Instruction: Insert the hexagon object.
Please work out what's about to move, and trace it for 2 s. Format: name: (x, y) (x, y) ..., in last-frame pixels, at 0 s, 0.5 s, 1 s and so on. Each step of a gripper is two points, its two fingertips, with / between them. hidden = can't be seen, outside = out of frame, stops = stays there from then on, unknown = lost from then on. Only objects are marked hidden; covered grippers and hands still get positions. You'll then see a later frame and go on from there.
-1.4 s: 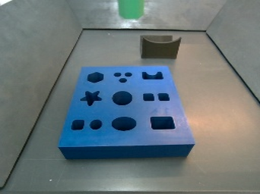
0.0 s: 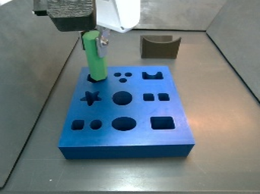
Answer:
green hexagonal peg: (95, 55) (92, 59) (90, 65) (91, 71) (91, 75)
robot gripper: (85, 49)/(102, 56) (83, 52)/(100, 58) (81, 59)/(99, 66) (83, 67)/(99, 73) (83, 72)/(100, 78)

